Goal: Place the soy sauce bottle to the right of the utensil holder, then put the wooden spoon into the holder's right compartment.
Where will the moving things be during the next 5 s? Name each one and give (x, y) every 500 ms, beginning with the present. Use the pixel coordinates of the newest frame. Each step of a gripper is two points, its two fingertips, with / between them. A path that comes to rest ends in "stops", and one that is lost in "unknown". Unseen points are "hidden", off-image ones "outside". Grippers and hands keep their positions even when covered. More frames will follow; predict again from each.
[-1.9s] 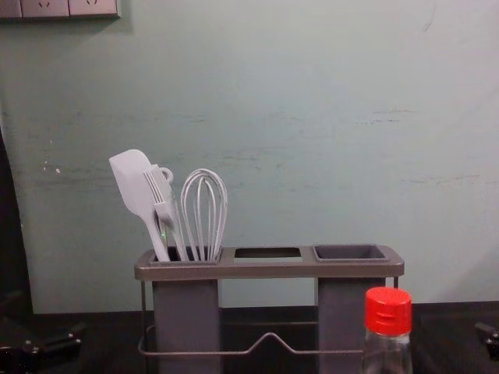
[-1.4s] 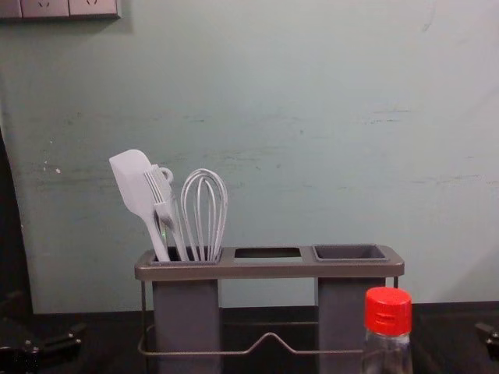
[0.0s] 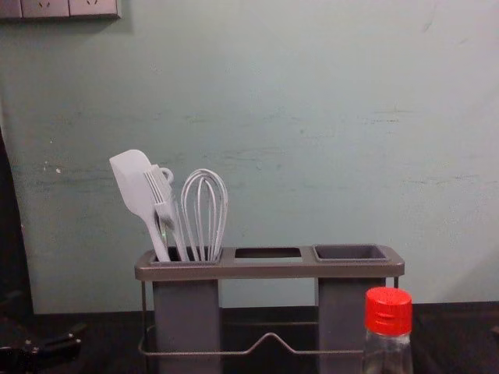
soy sauce bottle with red cap: (388, 333) (388, 333) (388, 333) (388, 333) (388, 333) (388, 333) (388, 333) (402, 328) (432, 323) (465, 318) (468, 314)
robot's right gripper: outside outside (496, 361)/outside (420, 333)/(485, 295) (355, 315)/(417, 283) (333, 322)/(395, 288) (342, 318)/(390, 293) (361, 308)/(386, 295) (431, 277)/(456, 266) (467, 254)/(491, 246) (455, 244)/(477, 238)

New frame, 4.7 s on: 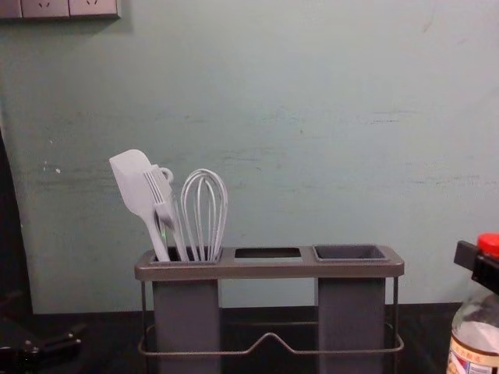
soy sauce bottle with red cap: (479, 316) (461, 313) (443, 310) (435, 311) (428, 313) stops
robot's right gripper: (462, 254)/(486, 247) (442, 238)/(463, 233) (422, 241)/(442, 237) (415, 247)/(434, 242) (411, 233)/(450, 225) (409, 199)/(467, 185) (340, 256)/(400, 235) (304, 317)/(367, 291) (304, 315)/(367, 290) (296, 334)/(361, 306) outside/(352, 349)

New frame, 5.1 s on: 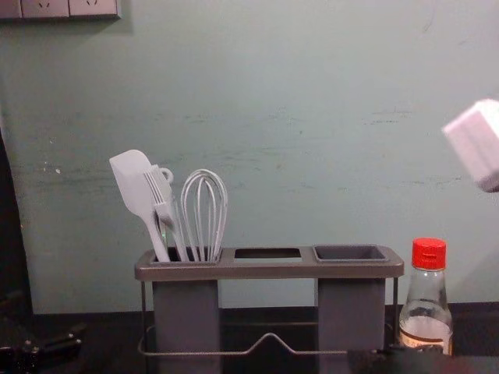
wooden spoon: hidden hidden hidden hidden hidden hidden hidden hidden (304, 365) (381, 324) (416, 274)
robot's right gripper: outside/(351, 359) outside outside outside outside outside outside outside outside (337, 341)/(391, 305) (347, 243)/(401, 199)

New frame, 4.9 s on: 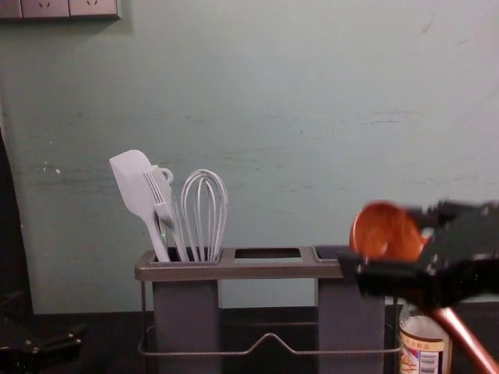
wooden spoon: (415, 282) (423, 241) (425, 212) (414, 185) (375, 148) (348, 113) (337, 115) (342, 166) (345, 209) (346, 222) (342, 236)
robot's right gripper: (347, 271)/(399, 227) (346, 164)/(408, 119) (347, 166)/(409, 122) (340, 141)/(400, 97) (308, 88)/(360, 58) (292, 57)/(343, 32) (293, 57)/(346, 41) (300, 103)/(353, 89) (305, 149)/(357, 135) (307, 168)/(359, 153) (307, 168)/(361, 152)

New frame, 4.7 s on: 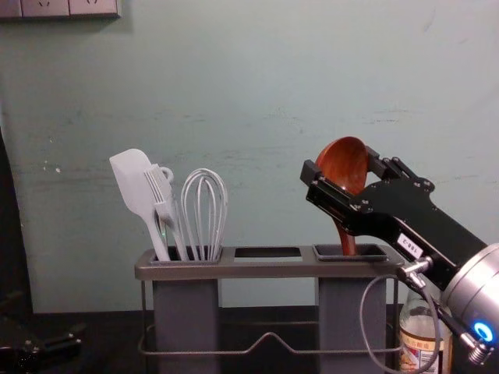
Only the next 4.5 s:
wooden spoon: (346, 228) (339, 242) (331, 257) stops
robot's right gripper: (307, 170)/(359, 155) (306, 168)/(368, 149) (317, 129)/(382, 111) (392, 82)/(461, 63) (489, 154)/outside outside outside stops

